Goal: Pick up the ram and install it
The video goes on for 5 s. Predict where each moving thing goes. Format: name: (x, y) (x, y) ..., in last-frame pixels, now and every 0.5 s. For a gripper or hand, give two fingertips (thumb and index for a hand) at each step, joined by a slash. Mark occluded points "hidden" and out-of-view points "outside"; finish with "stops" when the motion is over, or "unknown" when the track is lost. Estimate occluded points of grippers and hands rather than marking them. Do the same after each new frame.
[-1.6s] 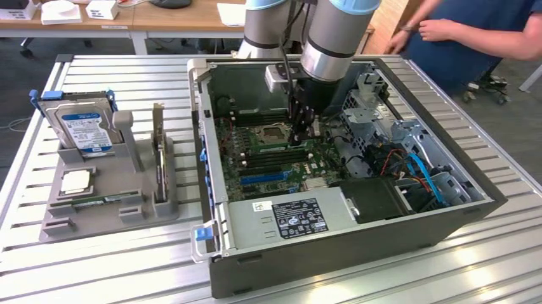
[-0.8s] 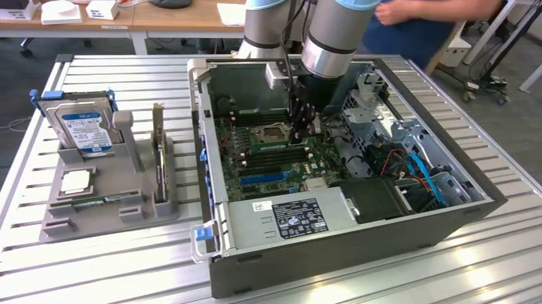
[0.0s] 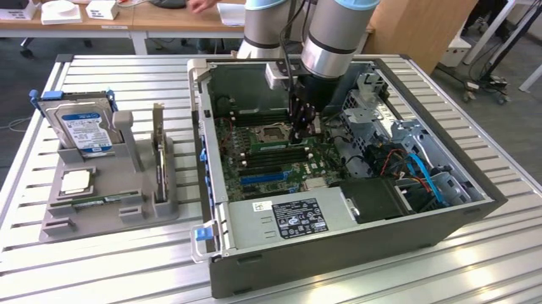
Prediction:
human hand on the left: (203, 9)/(192, 12) (196, 12)/(186, 13) (189, 16)/(181, 14) (182, 19)/(175, 16) (180, 19)/(174, 16) (180, 19)/(174, 16) outside outside outside outside outside

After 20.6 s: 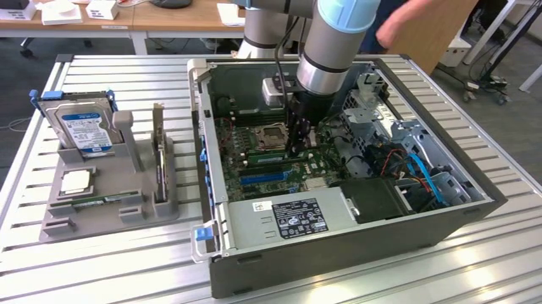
human hand on the left: outside outside outside outside outside outside (522, 2)/(517, 5) (519, 3)/(514, 7) (513, 6)/(509, 9) (512, 8)/(508, 13) (512, 10)/(506, 16)
human hand on the right: (379, 37)/(384, 47) outside outside outside outside outside (501, 144)/(507, 156) (510, 121)/(514, 131) (525, 83)/(524, 89) (523, 85)/(523, 91) (521, 88)/(522, 94)
gripper: (290, 151)/(291, 154) (290, 150)/(292, 156) (290, 149)/(292, 155) (291, 145)/(293, 151) (292, 141)/(295, 147) (294, 136)/(296, 142) (294, 135)/(296, 141) stops

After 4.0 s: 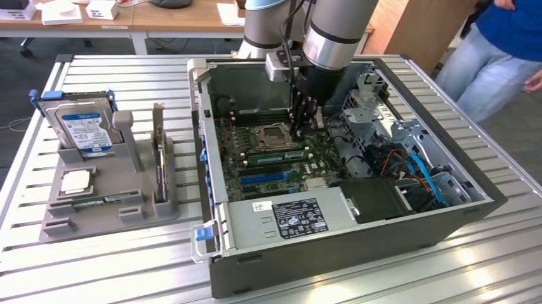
human hand on the left: (513, 6)/(509, 9) (512, 8)/(508, 13) (512, 10)/(506, 16) (511, 13)/(505, 19) (510, 15)/(503, 22) outside outside outside outside outside outside
human hand on the right: (525, 83)/(524, 89) (523, 85)/(523, 91) (521, 88)/(522, 94) (520, 91)/(521, 97) (518, 93)/(519, 99) (511, 89)/(512, 95) (504, 82)/(505, 89) (499, 71)/(500, 79) (495, 61)/(496, 70) (487, 53)/(488, 63) (473, 49)/(472, 58)
gripper: (294, 135)/(296, 141) (295, 137)/(295, 138) (295, 138)/(295, 138) (296, 138)/(296, 138) (297, 137)/(297, 137) (299, 137)/(299, 137) (302, 137)/(302, 137) (304, 137)/(304, 137) (307, 137)/(307, 137) stops

